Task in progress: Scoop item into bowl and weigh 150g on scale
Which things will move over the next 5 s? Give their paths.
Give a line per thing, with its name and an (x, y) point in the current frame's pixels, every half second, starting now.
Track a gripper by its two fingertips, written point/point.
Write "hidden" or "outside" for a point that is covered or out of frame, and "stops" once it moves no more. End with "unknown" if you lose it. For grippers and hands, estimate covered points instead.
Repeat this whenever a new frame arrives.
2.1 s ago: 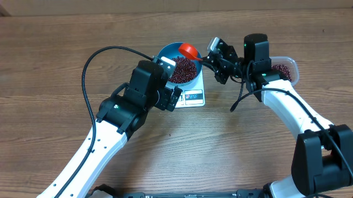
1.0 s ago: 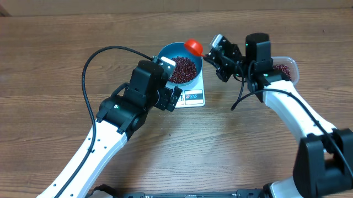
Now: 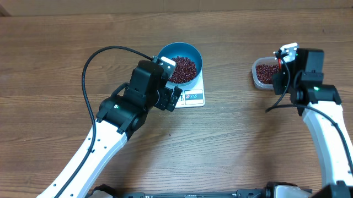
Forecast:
red scoop with blue handle tip: (280, 66) (269, 74) (264, 75) (269, 78) (275, 75) (271, 71) (250, 64) (229, 57) (205, 56) (198, 57) (198, 56)
robot's right gripper: (282, 74)/(282, 74) (273, 83)/(273, 83) (263, 84)/(263, 84) (269, 84)/(269, 84) (279, 82)/(279, 82) (280, 77)/(280, 77) (268, 75)/(268, 75) (238, 63)/(238, 63) (214, 61)/(214, 61) (207, 63)/(207, 63) (208, 62)/(208, 62)

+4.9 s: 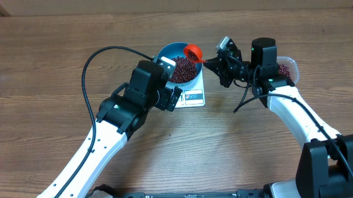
red scoop with blue handle tip: (198, 56) (198, 56) (198, 56) (198, 57) (221, 52) (259, 43) (286, 58) (291, 65) (293, 67) (287, 73) (281, 80)
robot's right gripper: (208, 62)/(208, 62) (208, 62)/(208, 62) (208, 62)/(208, 62) (208, 62)/(208, 62) (208, 62)/(208, 62) (269, 53)/(269, 53) (292, 67)/(292, 67) (286, 71)/(286, 71) (287, 76)/(287, 76) (271, 79)/(278, 84) (265, 83)/(284, 96)

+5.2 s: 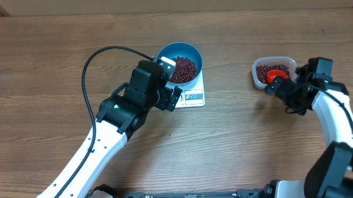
robot's left gripper: (148, 76)/(176, 89) (148, 76)/(176, 89) (148, 76)/(176, 89) (148, 76)/(176, 89) (148, 76)/(176, 89) (149, 77)/(176, 90) (153, 86)/(180, 94) (152, 98)/(178, 99) (160, 98)/(186, 99) stops
robot's right gripper: (267, 89)/(288, 102) (277, 87)/(306, 89) stops

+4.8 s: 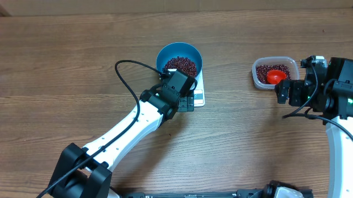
robot's left gripper: (160, 99)/(186, 98) (160, 99)/(186, 98) (160, 99)/(186, 98) (160, 99)/(186, 98) (160, 99)/(186, 98) (160, 99)/(186, 98) (160, 99)/(186, 98) (160, 99)/(186, 98) (160, 99)/(186, 98) (160, 99)/(186, 98) (147, 101)/(174, 99)

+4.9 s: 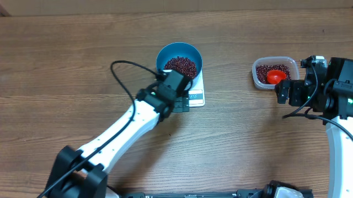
robot's left gripper: (154, 101)/(180, 100) (120, 104)/(152, 105) (114, 112)/(145, 117) (102, 109)/(133, 113) (102, 115)/(131, 117) (102, 115)/(131, 117) (95, 116)/(125, 116) stops
robot's right gripper: (277, 88)/(306, 88) (277, 88)/(306, 88) (277, 88)/(307, 89) (277, 88)/(307, 89) (277, 88)/(307, 89) (277, 88)/(307, 89) (277, 88)/(307, 89) (277, 88)/(307, 89) (277, 88)/(307, 89) (278, 90)/(308, 90) (276, 73)/(308, 68)

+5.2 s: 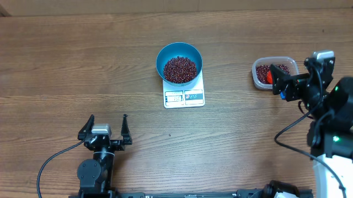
robot's right gripper: (273, 67)/(303, 61) (263, 87)/(289, 83) (257, 100)/(283, 97) (254, 110)/(279, 110) (253, 111)/(281, 109) (252, 112)/(281, 108) (254, 111)/(284, 109) stops

